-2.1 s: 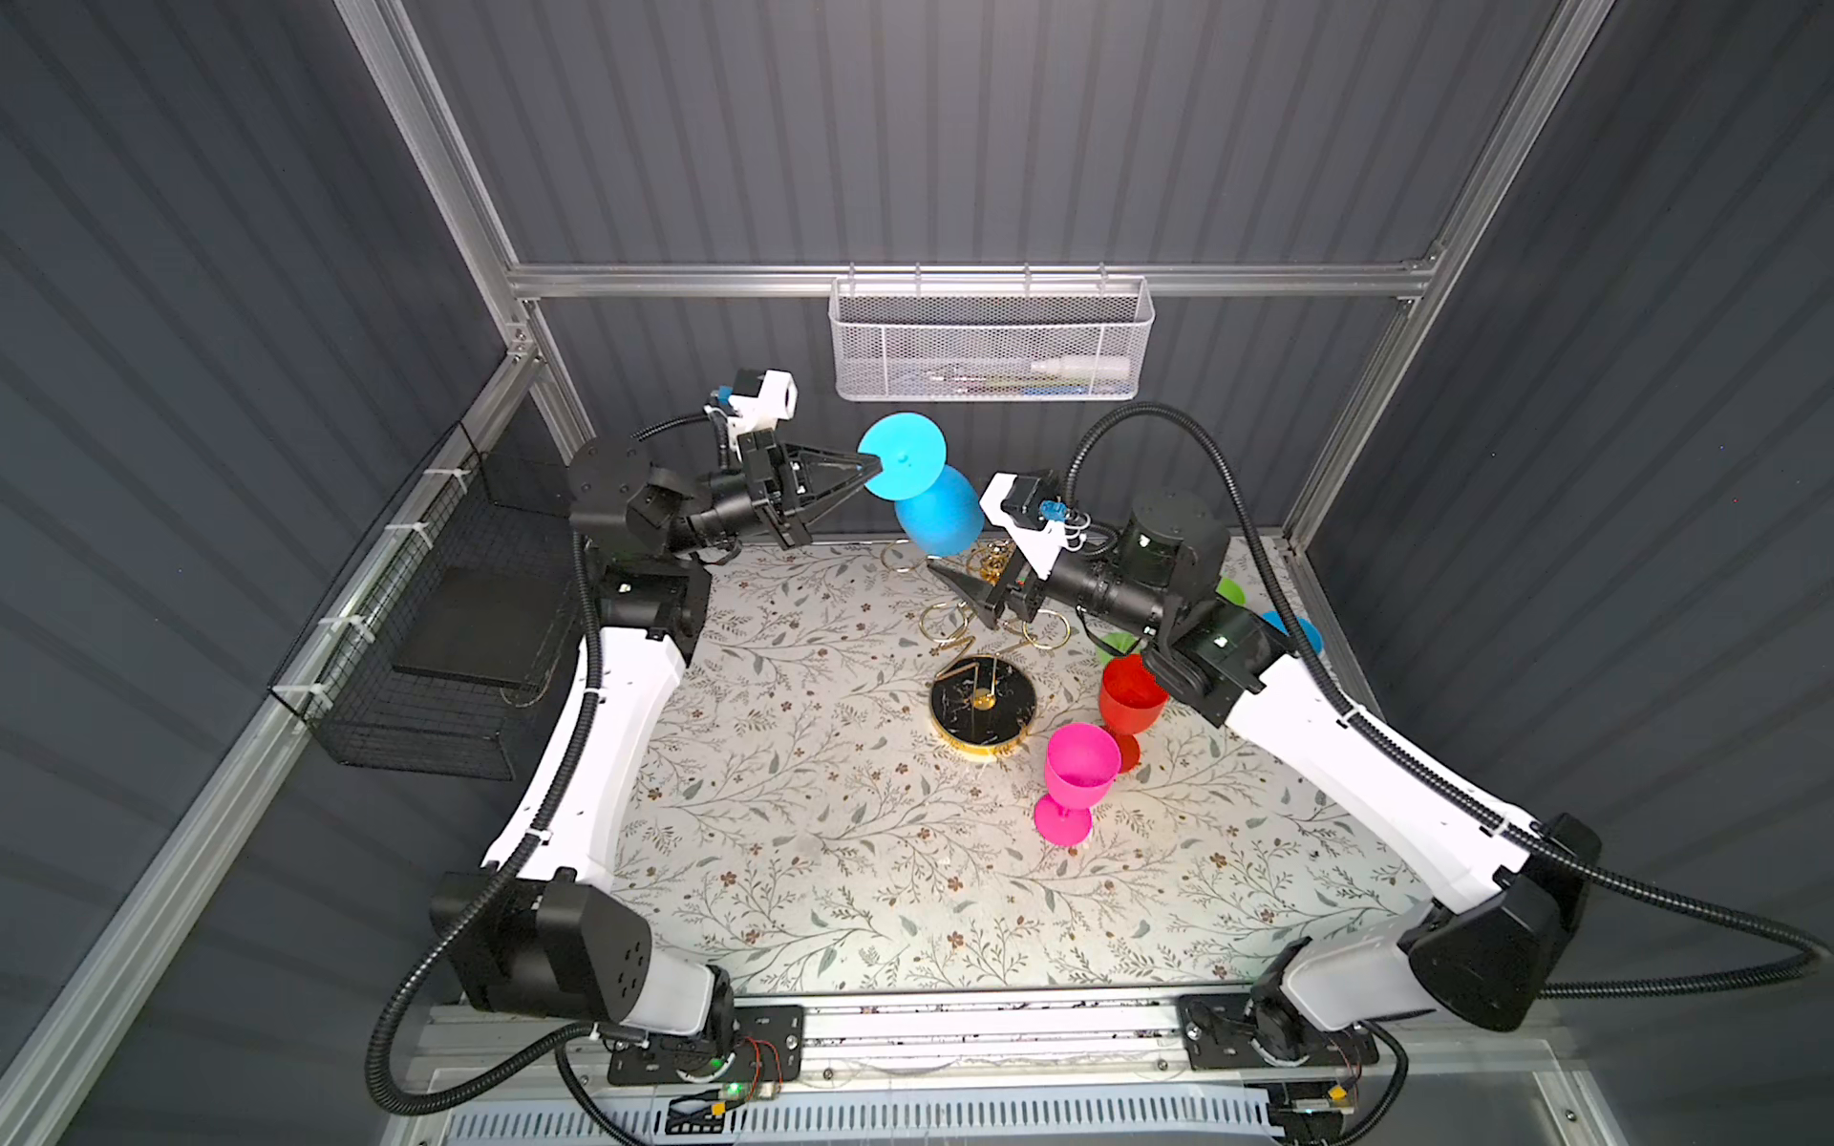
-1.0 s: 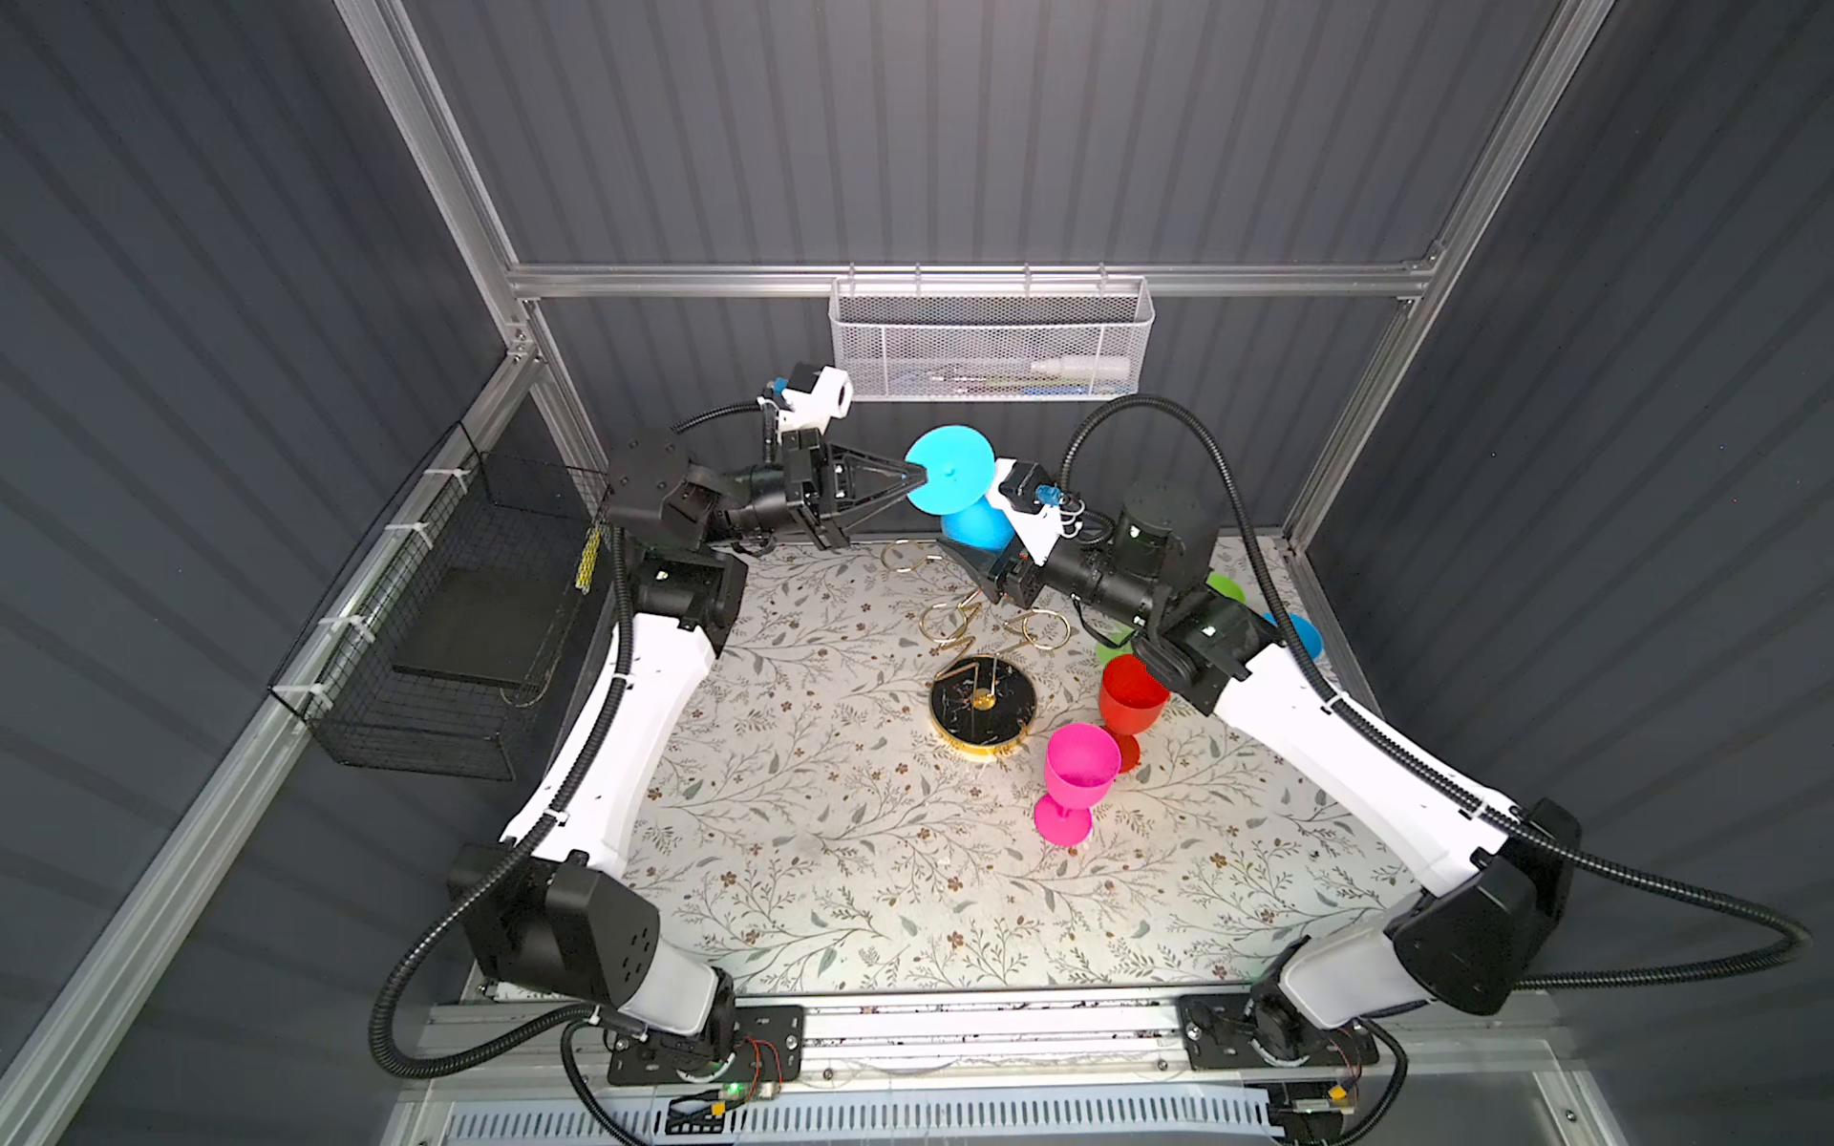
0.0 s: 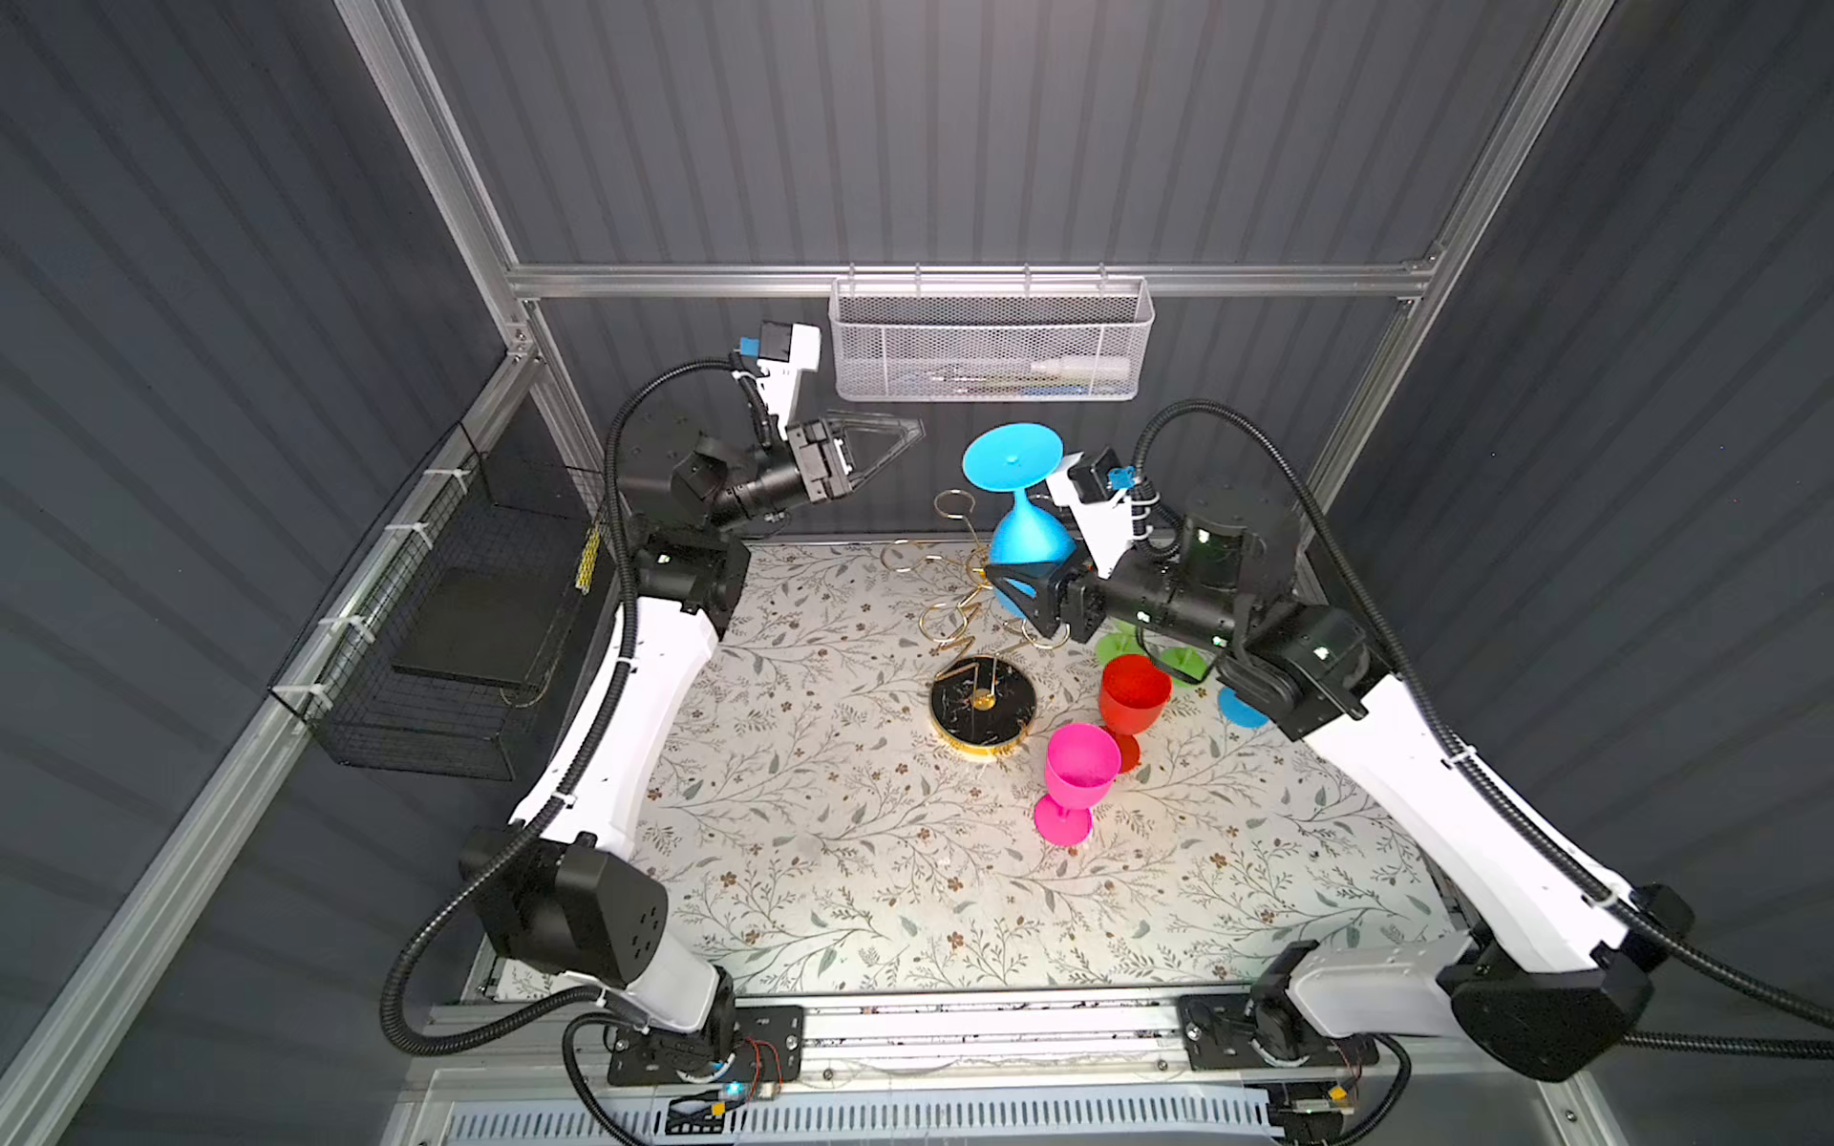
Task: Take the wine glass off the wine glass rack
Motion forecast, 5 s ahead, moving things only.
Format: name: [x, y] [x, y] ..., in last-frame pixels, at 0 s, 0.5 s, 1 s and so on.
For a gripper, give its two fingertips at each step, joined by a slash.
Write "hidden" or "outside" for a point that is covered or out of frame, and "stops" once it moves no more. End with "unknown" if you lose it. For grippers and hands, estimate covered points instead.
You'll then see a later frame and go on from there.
blue plastic wine glass: [1026, 530] [1080, 586] [1075, 606] [1065, 613] [1058, 615] [1058, 614] [1066, 610] [1078, 553] [1057, 523] stops
robot's left gripper: [913, 430]/[917, 427] [918, 440]/[936, 474] [981, 476]/[991, 520] [999, 482]/[1008, 524] [1017, 491]/[1023, 527] [1021, 508]/[1022, 514] [1019, 510]/[1020, 514] [994, 505]/[995, 508] [954, 501]/[956, 503] [952, 511]/[954, 513] [943, 521]/[945, 523]
robot's right gripper: [991, 565]/[1032, 520] [1041, 612]/[1077, 587] [1031, 626]/[1063, 608] [1023, 631]/[1053, 617] [1015, 630]/[1044, 617] [1015, 631]/[1042, 621] [1025, 627]/[1054, 616] [1090, 586]/[1118, 572] [1155, 585]/[1186, 573] [1111, 553]/[1129, 553] [1092, 546]/[1093, 546]

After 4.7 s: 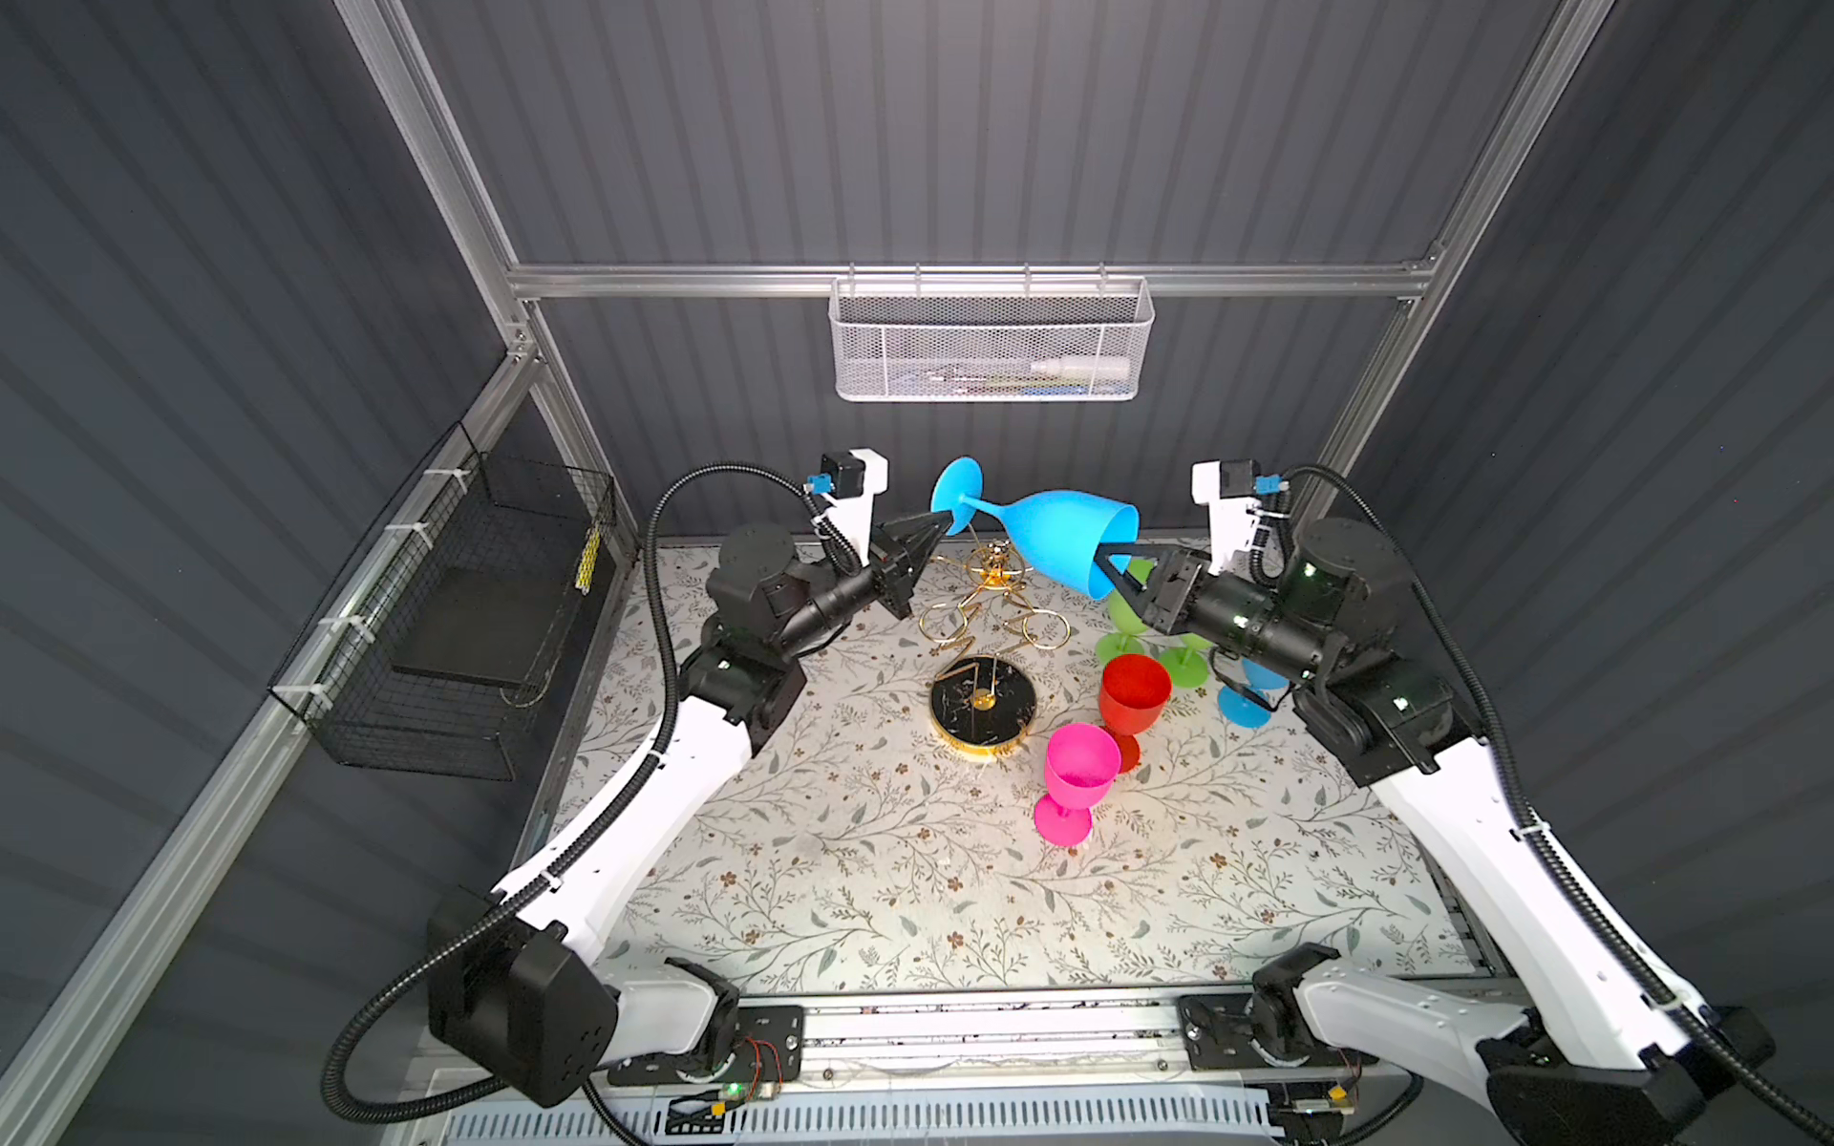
blue plastic wine glass: [1049, 530] [1057, 534] [1066, 539] [1025, 711] [997, 802] [984, 818] stops
robot's left gripper: [951, 516]/[953, 518] [912, 515]/[952, 538] [764, 530]/[850, 548] [696, 582]/[774, 575] [697, 590]/[775, 584] [699, 592]/[776, 586] [699, 594]/[776, 589] [694, 600]/[771, 593] [686, 633]/[763, 624] [693, 694]/[766, 684] [705, 728]/[775, 718]
robot's right gripper: [1098, 550]/[1105, 549] [1096, 544]/[1096, 544] [1128, 542]/[1129, 542] [1036, 708]/[1037, 707] [1027, 771]/[1028, 771] [1004, 783]/[1005, 782] [993, 786]/[1000, 781] [980, 767]/[1021, 739] [1109, 704]/[1181, 692] [1191, 686]/[1264, 698] [1201, 690]/[1275, 699]

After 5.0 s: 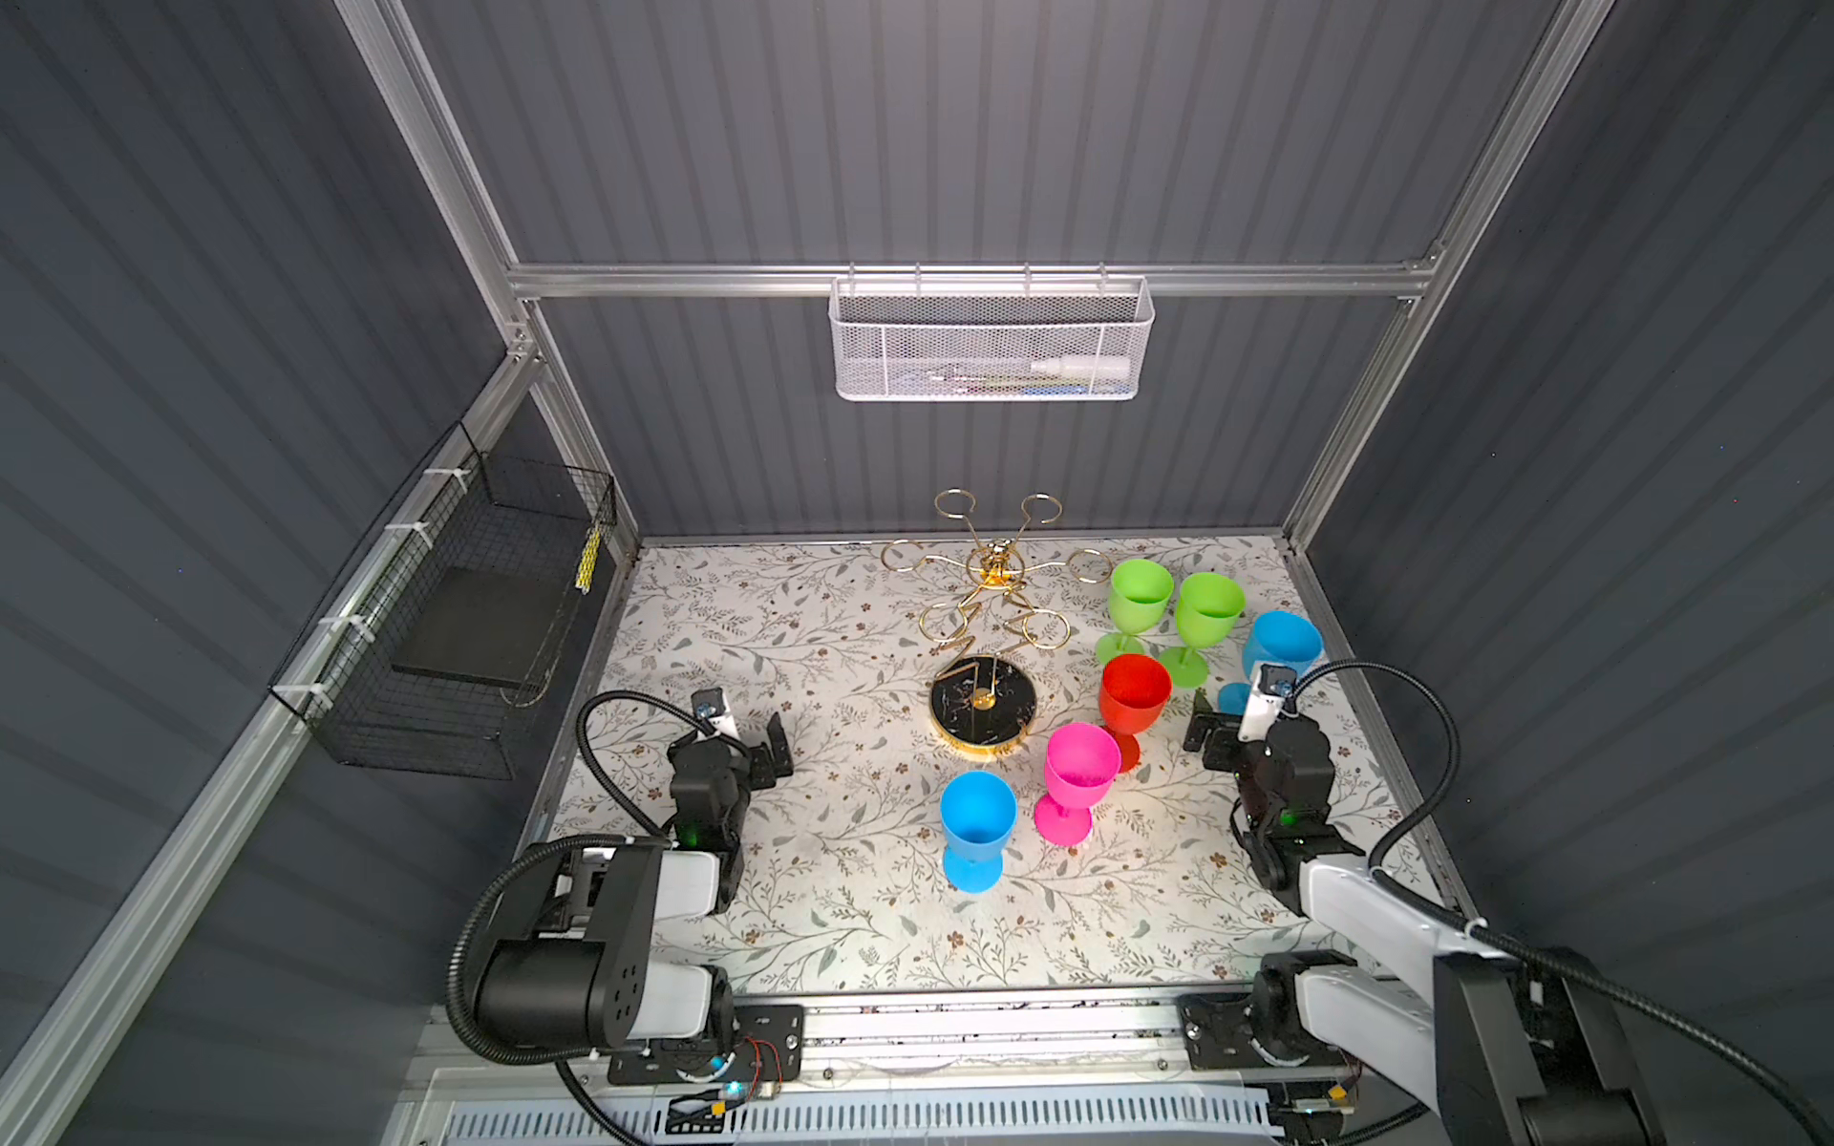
robot's left gripper: [705, 728]/[775, 718] [708, 717]/[777, 710] [707, 687]/[775, 680] stops

